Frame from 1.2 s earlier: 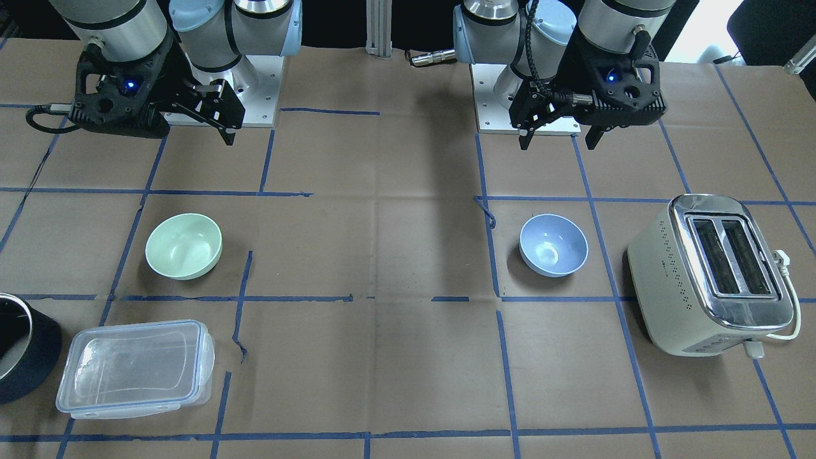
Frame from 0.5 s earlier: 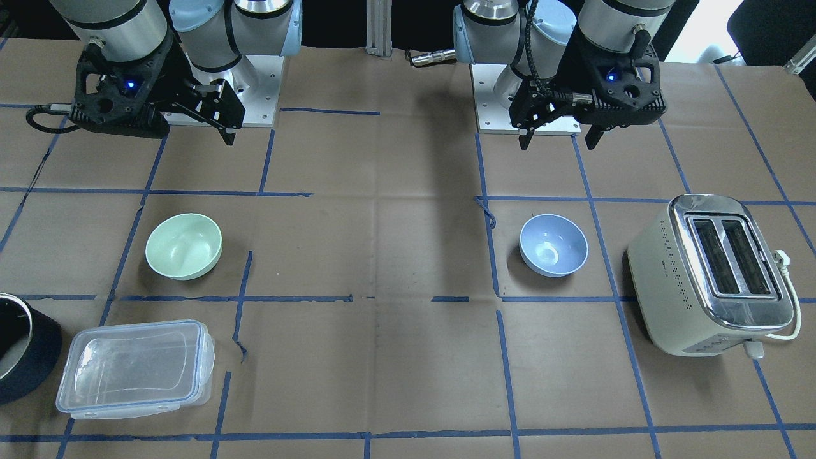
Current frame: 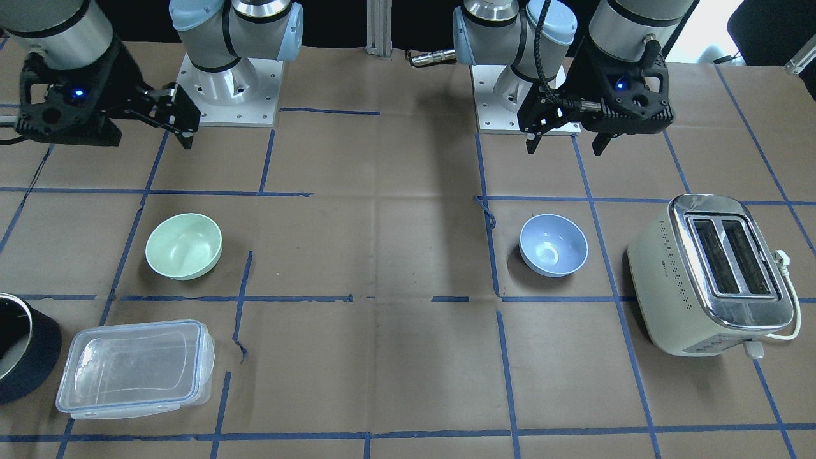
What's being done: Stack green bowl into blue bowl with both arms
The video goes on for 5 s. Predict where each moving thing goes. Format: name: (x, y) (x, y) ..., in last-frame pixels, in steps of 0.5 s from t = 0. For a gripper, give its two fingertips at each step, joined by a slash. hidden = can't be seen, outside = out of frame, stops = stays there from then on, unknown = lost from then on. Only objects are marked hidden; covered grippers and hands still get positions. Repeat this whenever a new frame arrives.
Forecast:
green bowl: (184, 246) (184, 246) (184, 246) (184, 246) (184, 246) (185, 243) (184, 240) (167, 232) (150, 223) (140, 218) (144, 218)
blue bowl: (553, 245) (553, 245) (553, 245) (553, 245) (548, 247) (525, 257) (499, 268) (453, 276) (407, 284) (379, 289) (379, 289)
robot's left gripper: (598, 144)/(534, 145) (585, 169)/(530, 168) (558, 207)/(512, 205) (549, 226)/(507, 224) (537, 230)/(518, 229) (527, 230)/(525, 230) (474, 246)/(472, 246) (387, 266)/(384, 266) (362, 264)/(360, 264) (372, 262)/(347, 256) (428, 225)/(373, 217)
robot's right gripper: (187, 144)/(122, 141) (120, 155)/(57, 155) (123, 201)/(65, 201) (159, 230)/(110, 231) (178, 231)/(133, 232) (171, 239)/(136, 240) (157, 242)/(152, 242) (140, 240)/(138, 240) (121, 229)/(119, 229) (97, 212)/(94, 213) (107, 213)/(105, 213)

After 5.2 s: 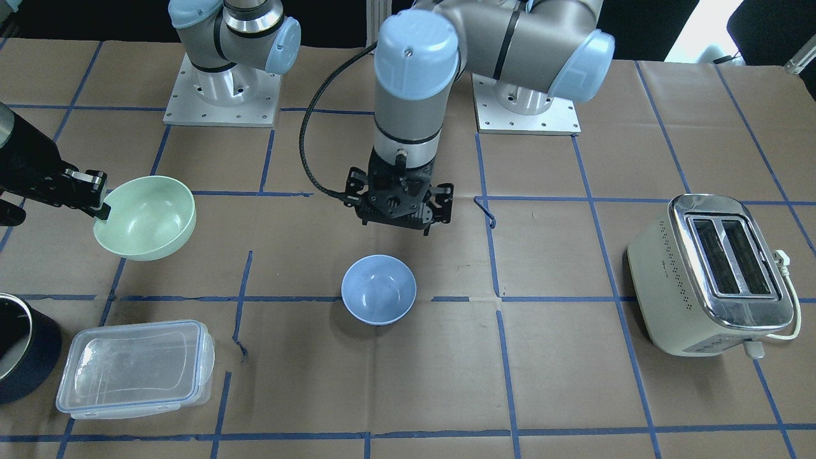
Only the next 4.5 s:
green bowl: (145, 218) (229, 235) (313, 251) (376, 266) (377, 275) (378, 284) stops
robot's left gripper: (457, 200)/(400, 193) (542, 155)/(481, 151) (557, 154)/(495, 150) stops
robot's right gripper: (127, 217)/(124, 216) (248, 232)/(246, 232) (328, 246)/(326, 246) (349, 268)/(347, 268) (350, 274)/(348, 273) (351, 278)/(341, 276) (353, 272)/(312, 262) (295, 211)/(238, 203) (233, 154)/(170, 149) (230, 135)/(166, 130)

